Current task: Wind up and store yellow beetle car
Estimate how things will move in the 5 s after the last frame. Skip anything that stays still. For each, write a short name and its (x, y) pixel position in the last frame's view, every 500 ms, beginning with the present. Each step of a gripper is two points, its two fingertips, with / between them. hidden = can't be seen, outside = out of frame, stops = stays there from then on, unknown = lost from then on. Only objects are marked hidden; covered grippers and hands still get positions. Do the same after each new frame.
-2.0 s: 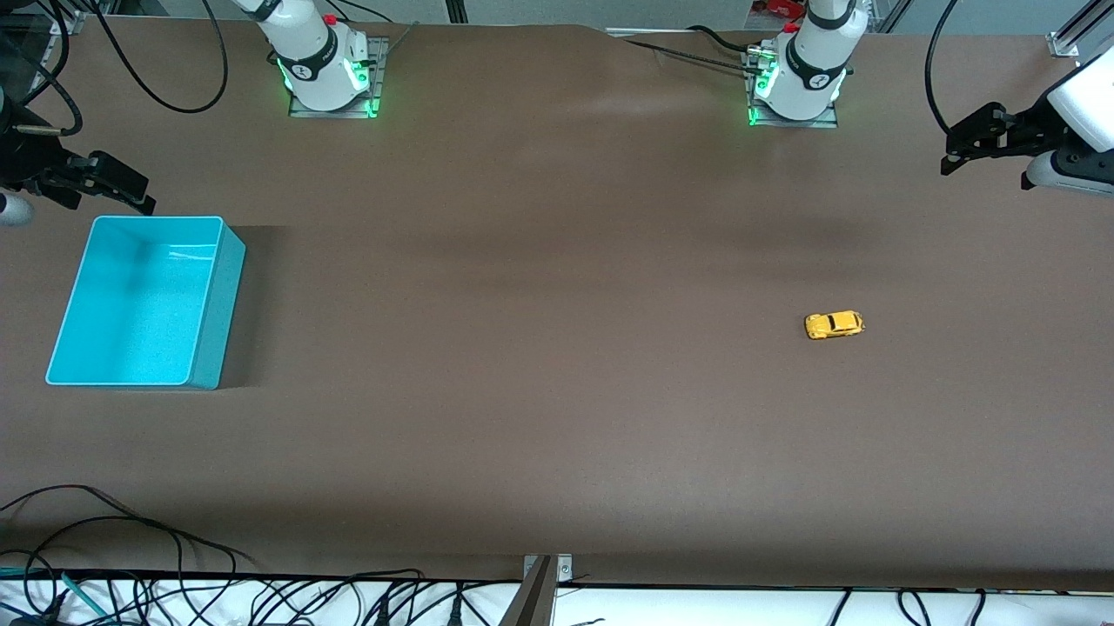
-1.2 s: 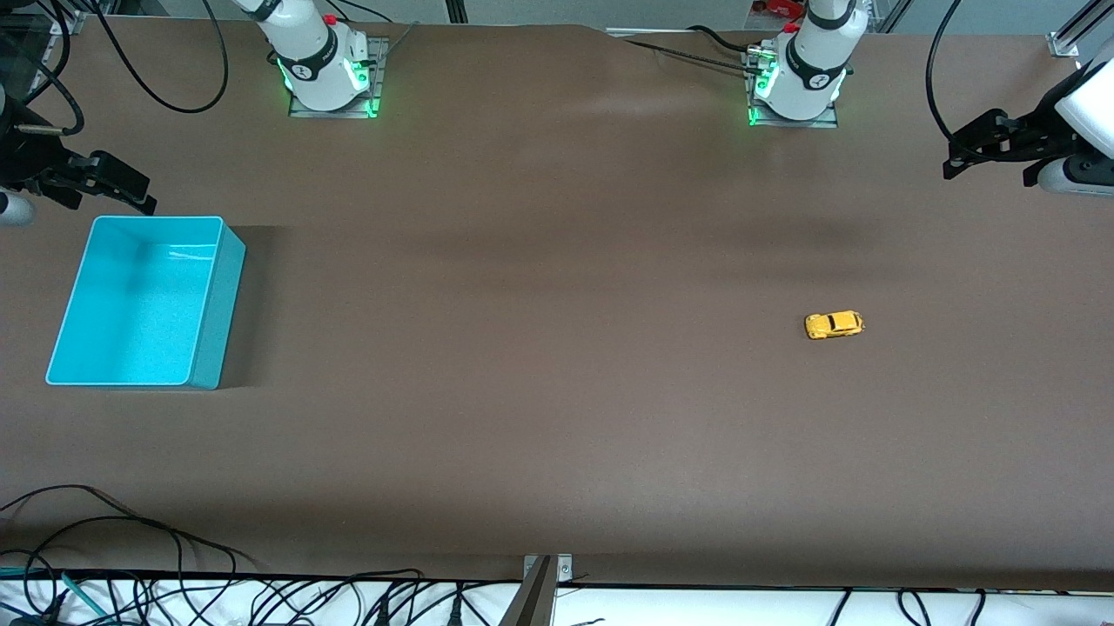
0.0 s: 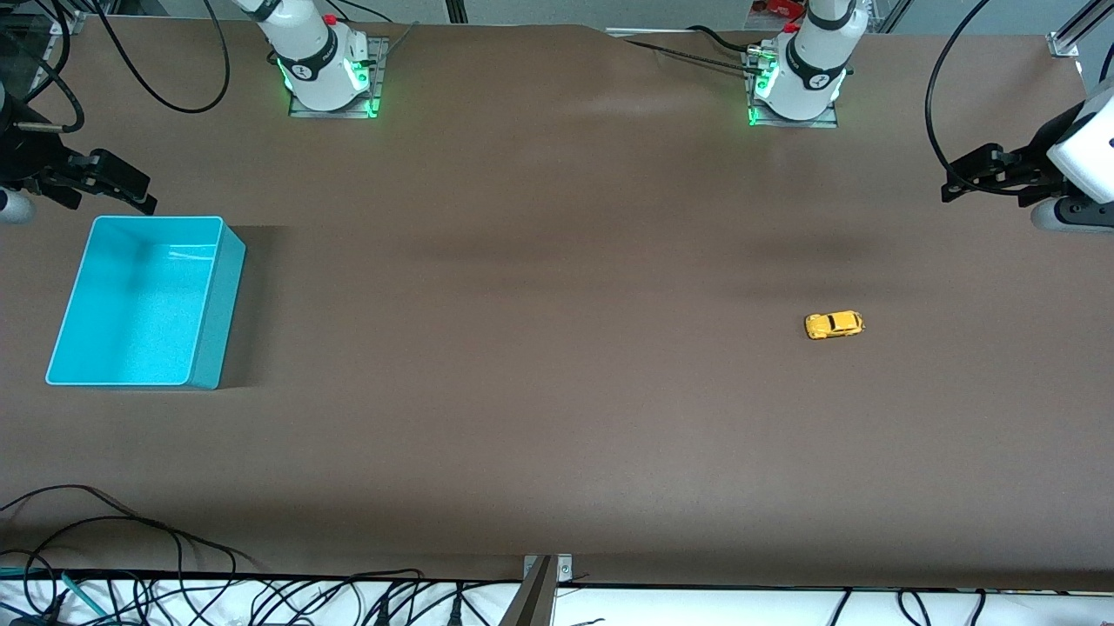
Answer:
robot's left gripper: (947, 194)/(1016, 198) (940, 226)/(1005, 228) (924, 238)/(986, 240) (896, 275)/(952, 275) (873, 291)/(924, 291) (867, 293)/(918, 295) (850, 282)/(895, 300) (844, 277)/(876, 312) (842, 290)/(861, 331) (833, 294)/(847, 336) (836, 309)/(840, 328)

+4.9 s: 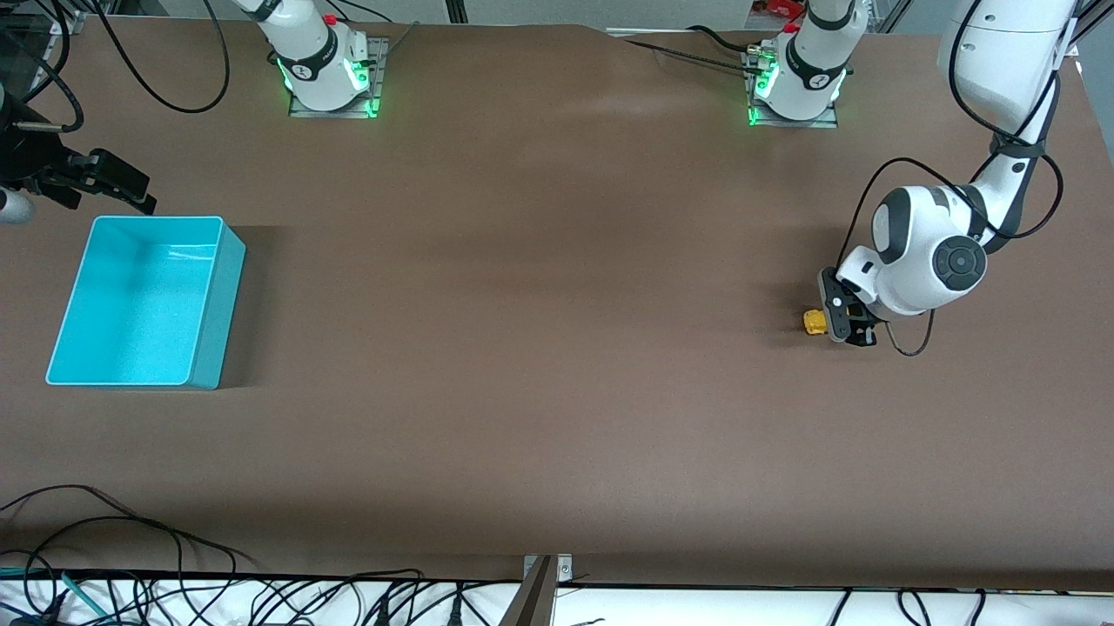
yellow beetle toy car: (832, 320) (832, 320) (836, 320) (847, 321) (872, 324) (898, 327) (901, 328) (905, 328) (880, 326) (779, 321) (608, 317)
robot's left gripper: (835, 307)/(840, 329) (836, 309)/(838, 328) (837, 309)/(838, 328) (850, 311)/(851, 330) (879, 313)/(880, 332) (909, 316)/(910, 334) (911, 316)/(912, 335) (912, 316)/(914, 335) (912, 314)/(915, 343) (916, 311)/(922, 354) (920, 314)/(927, 357)

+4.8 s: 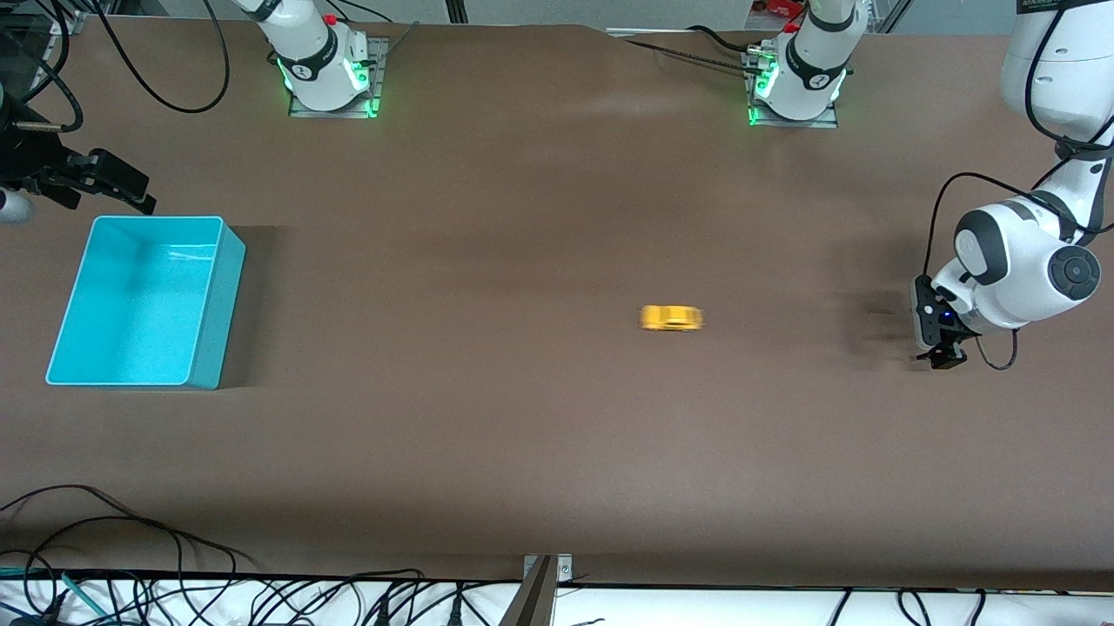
yellow beetle toy car: (672, 317) (516, 317) (361, 317) (263, 317) stops
robot's left gripper: (917, 313)/(924, 355) (928, 317)/(936, 361) (953, 315)/(965, 361) (973, 302)/(988, 351) (982, 268)/(1012, 320) (1007, 209)/(1060, 260) (1000, 174)/(1071, 203) (968, 165)/(1041, 178) (967, 166)/(1040, 171) (952, 178)/(1021, 172) (946, 182)/(1014, 176)
robot's right gripper: (79, 203)/(148, 207) (79, 203)/(148, 207) (79, 203)/(148, 207) (79, 203)/(148, 207) (79, 203)/(148, 207) (82, 207)/(150, 212) (127, 251)/(186, 265) (172, 263)/(212, 303) (221, 307)/(237, 354) (234, 295)/(239, 340) (248, 288)/(249, 332)

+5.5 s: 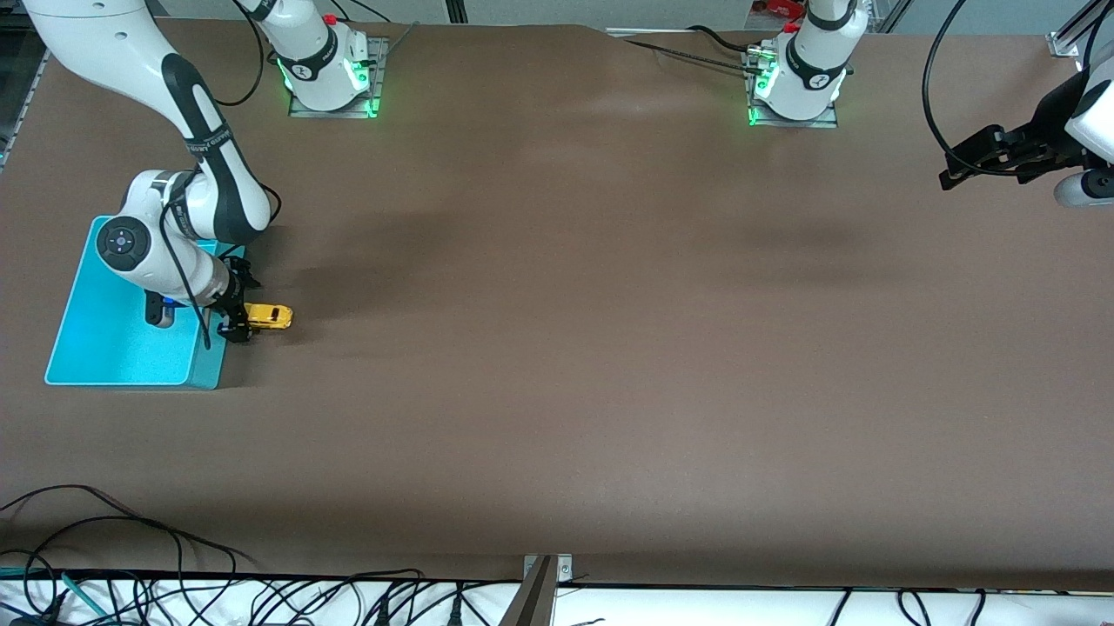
yellow beetle toy car: (263, 317) (266, 312) (261, 314) (223, 309) (172, 286) (152, 279) (169, 292) (178, 296) stops
robot's right gripper: (254, 288)/(254, 331) (265, 303)/(264, 324) (265, 305)/(264, 327) (217, 301)/(222, 325) (157, 285)/(173, 305) (129, 273)/(147, 290) (165, 291)/(182, 306) (141, 289)/(174, 319) (83, 278)/(121, 314) (71, 286)/(126, 310) (63, 236)/(128, 248)

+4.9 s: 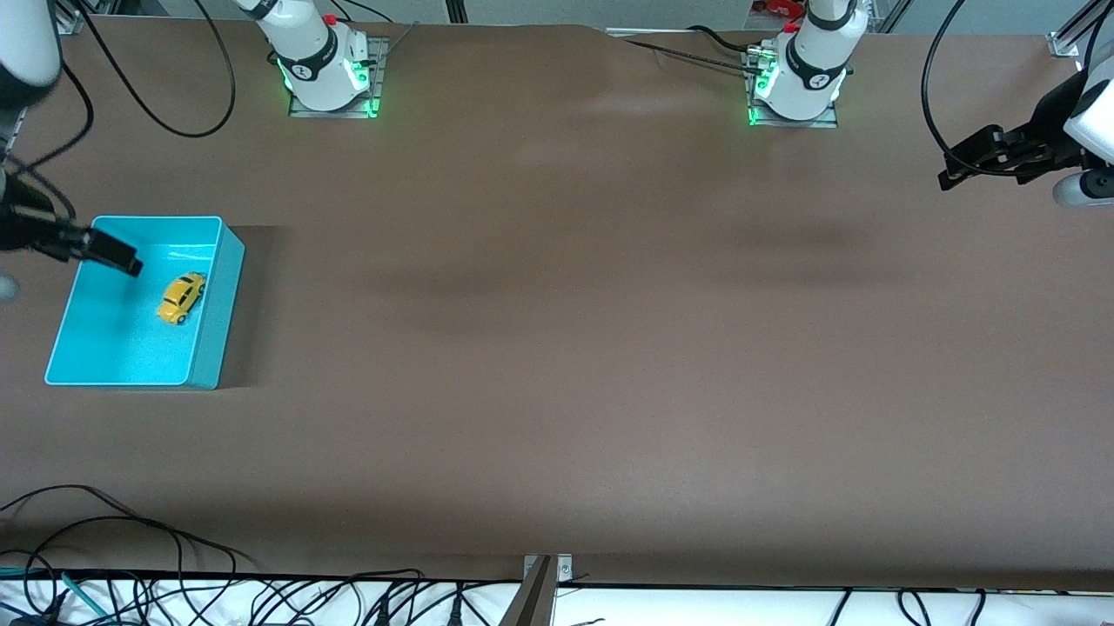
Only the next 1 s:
robot's right gripper: (71, 254)/(135, 267) (72, 206)/(138, 217) (72, 205)/(139, 215)

